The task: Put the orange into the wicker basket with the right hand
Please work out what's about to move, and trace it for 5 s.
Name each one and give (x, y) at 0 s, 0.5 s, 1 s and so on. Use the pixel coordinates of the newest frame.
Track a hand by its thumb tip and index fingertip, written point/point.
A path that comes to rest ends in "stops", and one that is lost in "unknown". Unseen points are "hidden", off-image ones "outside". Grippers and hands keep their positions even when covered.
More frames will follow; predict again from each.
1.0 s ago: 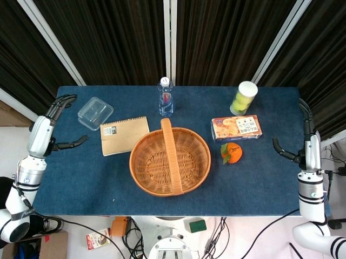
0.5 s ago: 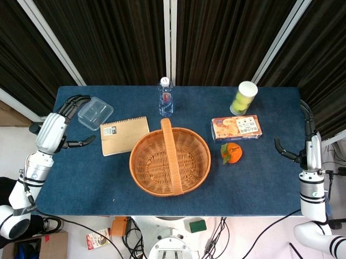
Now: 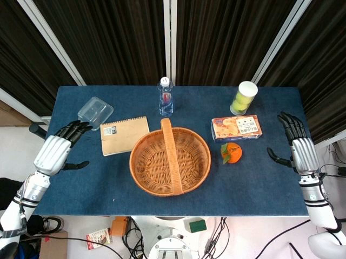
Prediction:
orange with green leaves: (231, 153) (231, 153) (231, 153) (231, 152) (231, 151) (234, 149) (217, 152) (185, 159) (167, 162) (166, 166) (166, 166)
left robot hand: (89, 162)/(92, 127) (79, 167)/(79, 133) (75, 166)/(74, 135) (73, 166)/(72, 135) (71, 167)/(70, 136) (71, 167)/(71, 136) (69, 168)/(68, 137) (65, 168)/(63, 137) (64, 167)/(61, 136) (63, 167)/(61, 136) (67, 167)/(65, 136)
right robot hand: (268, 148)/(278, 116) (256, 163)/(262, 133) (238, 163)/(243, 134) (231, 163)/(235, 137) (229, 161)/(230, 140) (233, 159)/(233, 139) (218, 162)/(215, 141) (190, 169)/(180, 149) (176, 173)/(163, 154) (175, 176)/(159, 148) (195, 169)/(183, 138)

